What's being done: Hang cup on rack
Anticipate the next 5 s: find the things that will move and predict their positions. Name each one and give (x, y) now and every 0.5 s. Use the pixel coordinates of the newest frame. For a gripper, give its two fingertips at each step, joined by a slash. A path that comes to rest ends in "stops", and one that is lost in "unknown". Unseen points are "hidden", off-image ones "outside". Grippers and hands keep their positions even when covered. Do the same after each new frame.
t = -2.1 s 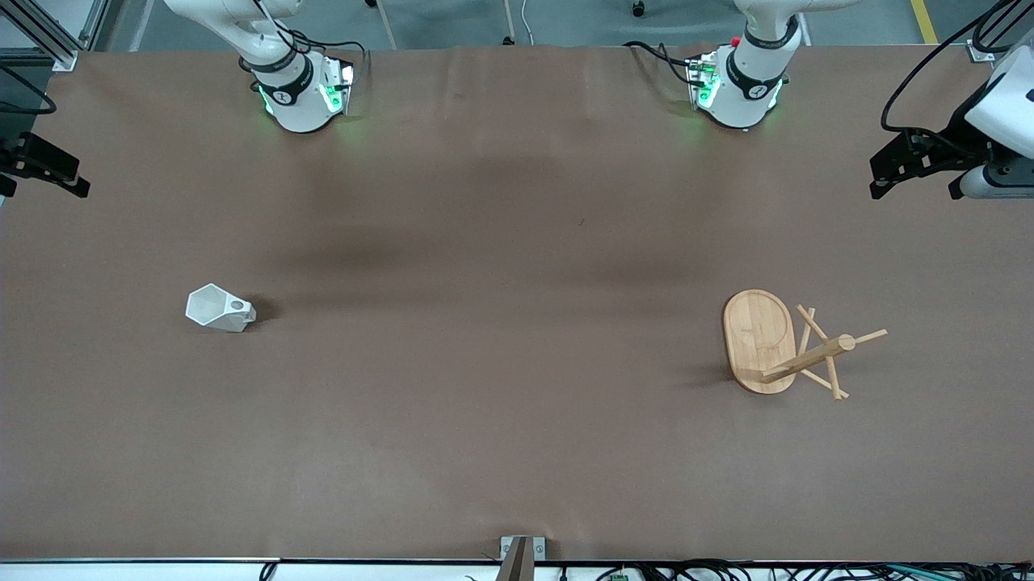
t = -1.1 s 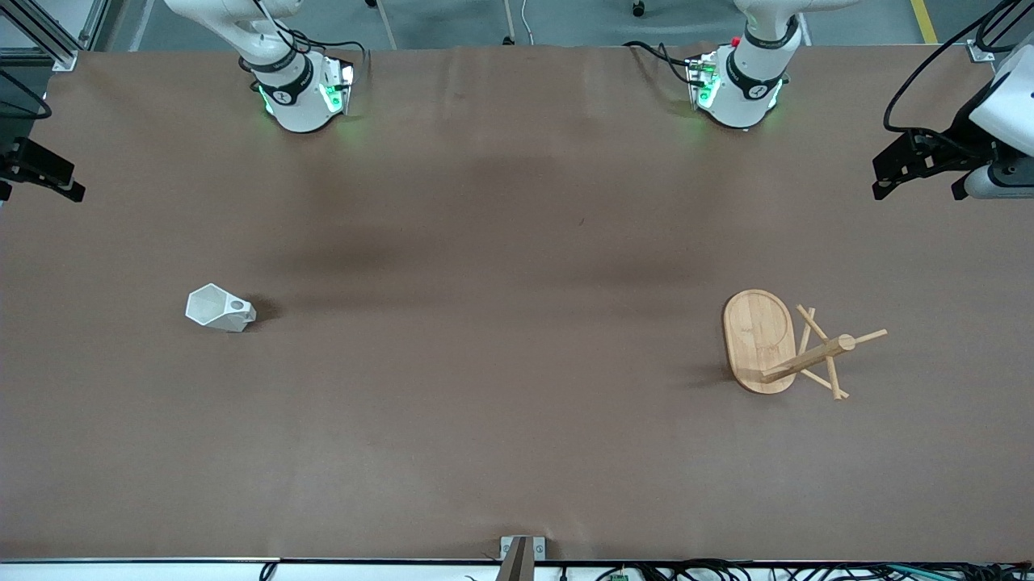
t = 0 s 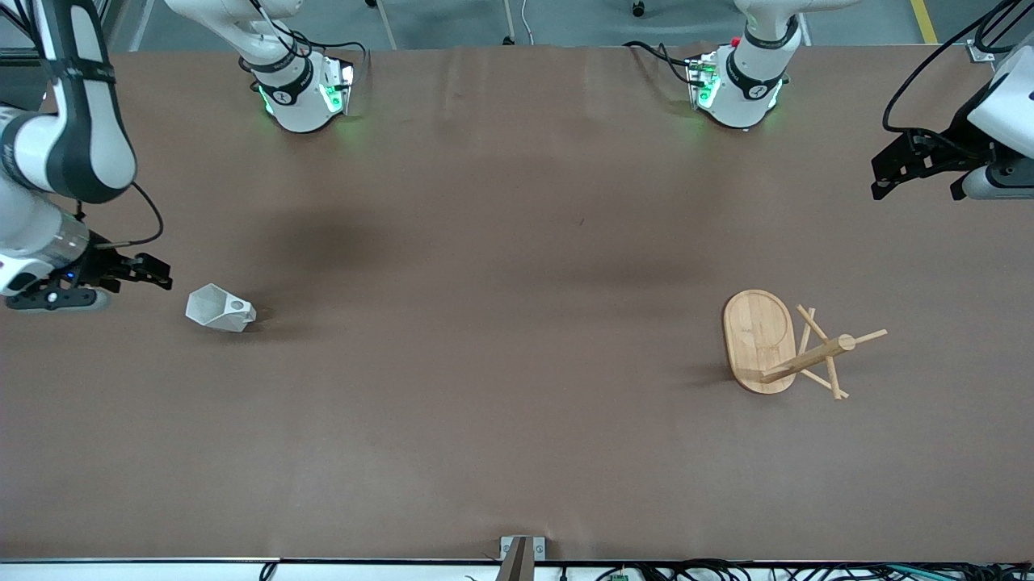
white faceted cup: (220, 308) (220, 308) (220, 308) (220, 307) (220, 295) (271, 271) (368, 242) (424, 229) (464, 206) (498, 176) (514, 160)
robot's left gripper: (877, 195)/(951, 195) (877, 194)/(950, 194) (874, 193)/(947, 194) (871, 192)/(944, 194) (866, 195)/(939, 196) (864, 194)/(937, 196) (738, 170)/(803, 190) (623, 128)/(674, 169) (561, 113)/(606, 159) (537, 130)/(576, 175) (517, 125)/(553, 172)
robot's right gripper: (118, 286)/(166, 284) (155, 295)/(196, 293) (174, 306)/(209, 305) (190, 309)/(201, 308) (192, 300)/(194, 300) (254, 276)/(255, 275) (353, 251)/(354, 250) (406, 241)/(407, 240) (461, 223)/(462, 222) (486, 190)/(487, 189) (504, 172)/(505, 170)

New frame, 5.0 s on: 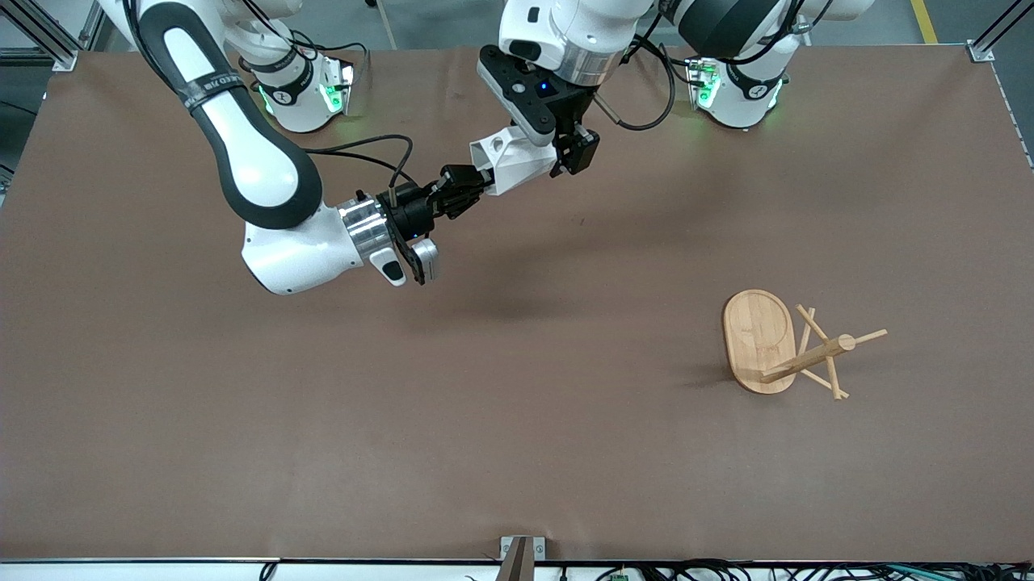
white faceted cup: (514, 160) (515, 161) (519, 165) (531, 179) (560, 216) (631, 266) (696, 299) (734, 308) (755, 309) (768, 312) (785, 315)
robot's left gripper: (517, 125)/(553, 172) (518, 131)/(551, 173) (523, 138)/(550, 174) (537, 152)/(565, 187) (560, 183)/(594, 214) (634, 240)/(677, 259) (683, 273)/(723, 282) (717, 283)/(755, 286) (734, 285)/(772, 288) (751, 285)/(789, 292) (774, 286)/(811, 296)
robot's right gripper: (504, 172)/(505, 170) (509, 173)/(509, 172) (509, 174)/(509, 172) (497, 203)/(499, 184) (434, 277)/(445, 255) (314, 300)/(338, 276) (189, 298)/(229, 279) (109, 257)/(164, 245) (48, 207)/(117, 202) (7, 193)/(82, 190) (8, 204)/(78, 204)

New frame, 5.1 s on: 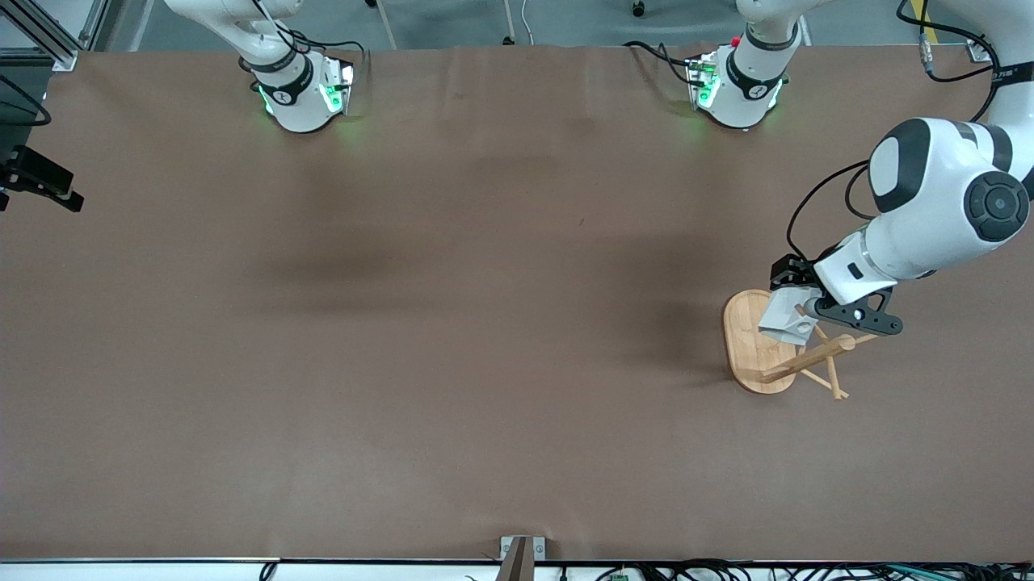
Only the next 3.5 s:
white faceted cup: (788, 316) (787, 324) (791, 349) stops
robot's left gripper: (775, 286)/(812, 296) (774, 293)/(811, 303) (772, 295)/(821, 309) (804, 303)/(859, 314) (841, 290)/(905, 301) (883, 258)/(955, 265) (873, 191)/(947, 197) (865, 183)/(936, 189)

